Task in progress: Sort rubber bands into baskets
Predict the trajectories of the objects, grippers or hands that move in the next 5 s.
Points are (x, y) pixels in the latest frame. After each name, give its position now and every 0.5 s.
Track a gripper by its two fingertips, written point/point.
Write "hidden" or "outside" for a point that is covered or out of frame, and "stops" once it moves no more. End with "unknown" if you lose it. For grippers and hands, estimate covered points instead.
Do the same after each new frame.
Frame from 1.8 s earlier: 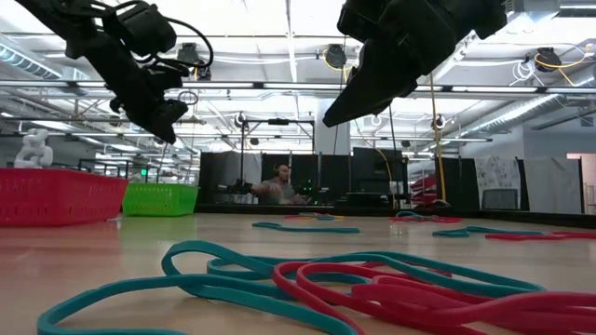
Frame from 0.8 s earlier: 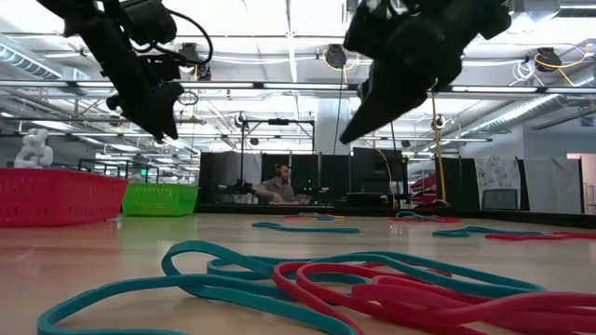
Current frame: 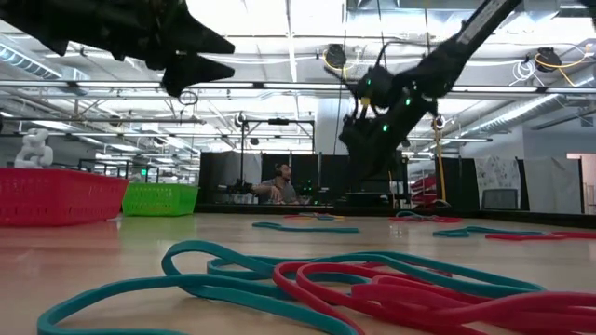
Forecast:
yellow rubber band: (324, 217) (324, 217) (327, 217) (327, 197) (321, 152) (319, 110) (328, 91) (316, 95) (292, 104) (242, 119) (185, 142)
robot's left gripper: (234, 70)/(233, 48) (238, 88)/(236, 68) (236, 89)/(232, 67) (236, 85)/(231, 62) (238, 81)/(232, 58) (269, 77)/(266, 52) (305, 45)/(296, 11) (318, 50)/(314, 27) (316, 55)/(316, 54) (252, 99)/(253, 99) (191, 115)/(191, 115)
robot's right gripper: (340, 186)/(345, 188) (331, 215)/(338, 215) (345, 227)/(345, 227) (345, 178)/(345, 178) (331, 98)/(331, 98) (318, 55)/(318, 55) (311, 2)/(311, 2) (303, 16)/(303, 16) (315, 31)/(315, 36) (350, 68)/(348, 75) (357, 61)/(354, 68)

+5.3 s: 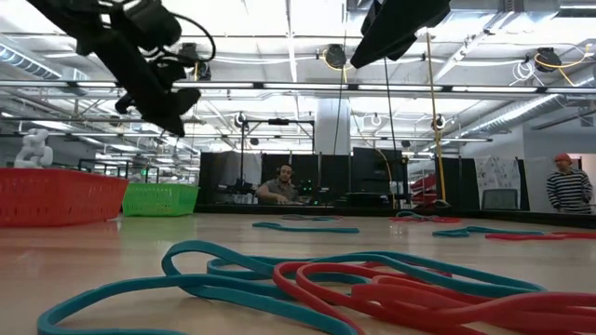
teal rubber band: (374, 273) (374, 273) (374, 273) (374, 273) (374, 273) (374, 273) (374, 273) (374, 273) (343, 184) (242, 74) (109, 114)
robot's left gripper: (183, 133)/(183, 133) (174, 149)/(179, 149) (194, 135)/(201, 130) (255, 92)/(251, 81) (286, 82)/(264, 62) (339, 182)/(332, 182) (343, 252)/(341, 263) (337, 273)/(336, 278) (335, 131)/(335, 131) (252, 34)/(252, 34) (122, 84)/(122, 84)
robot's right gripper: (360, 57)/(355, 65) (361, 58)/(356, 66) (385, 67)/(379, 75) (421, 44)/(413, 57) (450, 18)/(438, 33) (460, 10)/(447, 28) (460, 11)/(446, 27) (453, 10)/(440, 26) (454, 10)/(441, 27) (454, 10)/(442, 26) (451, 5)/(438, 22)

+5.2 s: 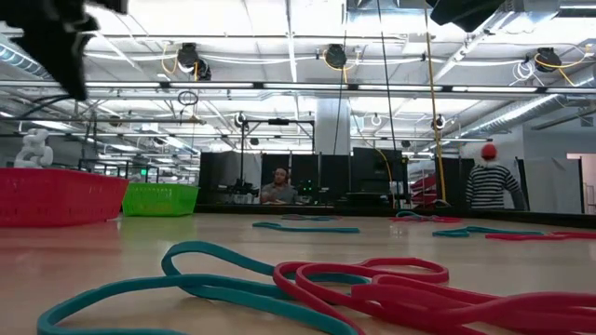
teal rubber band: (56, 130) (42, 164) hidden hidden hidden hidden hidden hidden hidden hidden hidden
teal rubber band: (486, 232) (486, 232) (486, 232) (486, 232) (486, 232) (486, 232) (486, 232) (477, 225) (456, 207) (346, 141) (195, 91)
robot's left gripper: (81, 100)/(81, 100) (51, 146)/(51, 146) (77, 149)/(73, 154) (142, 139)/(137, 142) (292, 139)/(292, 137) (418, 164)/(428, 161) (458, 203)/(473, 199) (453, 236)/(468, 236) (442, 210)/(443, 210) (345, 128)/(345, 128) (171, 40)/(171, 40)
robot's right gripper: (451, 4)/(438, 21) outside/(432, 12) outside/(433, 13) outside/(433, 14) (458, 65)/(446, 72) (509, 183)/(500, 179) (529, 189)/(519, 185) (534, 189)/(524, 185) (536, 189)/(526, 185) (531, 187)/(522, 183) (527, 181)/(517, 179)

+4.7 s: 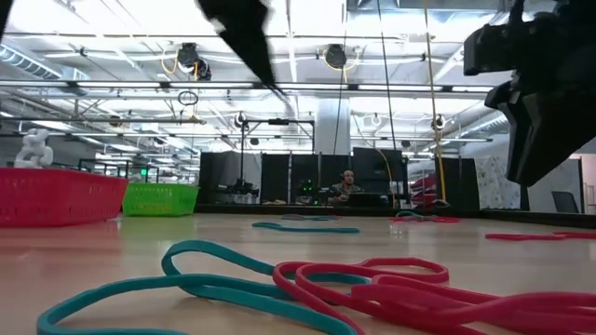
teal rubber band: (279, 102) (138, 83) (65, 134) hidden hidden hidden hidden hidden hidden hidden hidden
teal rubber band: (205, 293) (205, 293) (205, 293) (205, 293) (205, 293) (205, 293) (205, 293) (205, 293) (206, 296) (199, 280) (162, 188)
red rubber band: (372, 298) (372, 298) (372, 298) (372, 298) (372, 298) (372, 298) (372, 298) (372, 298) (373, 298) (371, 298) (356, 299)
robot's left gripper: (269, 85)/(269, 85) (129, 45)/(129, 45) (51, 119)/(51, 119) (66, 145)/(65, 146) (86, 145)/(79, 152) (169, 124)/(164, 126) (280, 49)/(265, 20) (269, 68)/(219, 3) (246, 256)/(212, 264) (221, 295)/(215, 298) (164, 132)/(164, 132)
robot's right gripper: (525, 184)/(516, 181) (523, 178)/(512, 177) (516, 173)/(505, 173) (515, 172)/(504, 172) (515, 172)/(504, 172) (494, 166)/(485, 167) (474, 141)/(463, 147) (465, 123)/(454, 133) (480, 90)/(466, 106) (482, 72)/(467, 91) (483, 73)/(467, 92)

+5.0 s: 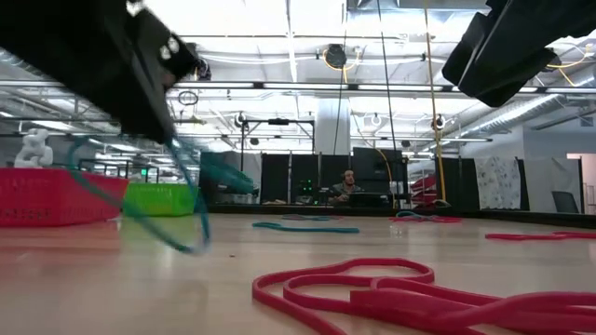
teal rubber band: (162, 188) (128, 91) (80, 117) hidden hidden hidden hidden hidden hidden hidden hidden
robot's left gripper: (164, 132)/(164, 132) (129, 73)/(129, 73) (85, 104)/(85, 104) (62, 140)/(62, 140) (68, 138)/(61, 145) (115, 144)/(107, 149) (295, 114)/(297, 111) (335, 155)/(340, 151) (345, 149)/(348, 145) stops
robot's right gripper: (483, 73)/(467, 92) (481, 73)/(465, 92) (436, 85)/(427, 97) (437, 84)/(428, 97) (437, 84)/(428, 97) (416, 92)/(409, 101) (410, 161)/(408, 160) (412, 167)/(412, 167) (402, 205)/(404, 205) (402, 221)/(404, 220) (399, 205)/(401, 205)

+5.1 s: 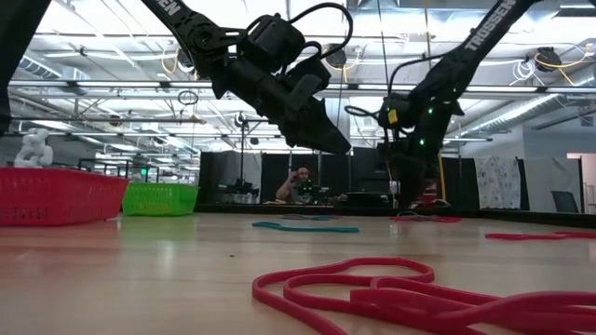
teal rubber band: (415, 216) (415, 217) (410, 195) (400, 114) (391, 14) (351, 38) (335, 53) (353, 50) (306, 70) (184, 110) (104, 133)
robot's left gripper: (344, 151)/(347, 148) (344, 152)/(347, 148) (347, 143)/(350, 138) (344, 61)/(343, 49) outside outside outside outside (321, 8)/(321, 8) (170, 88)/(170, 88) (82, 118)/(82, 118)
robot's right gripper: (402, 211)/(403, 211) (406, 219)/(406, 219) (397, 177)/(397, 177) (388, 84)/(388, 84) outside outside outside outside (346, 16)/(341, 29) (370, 63)/(363, 77) (370, 66)/(363, 79)

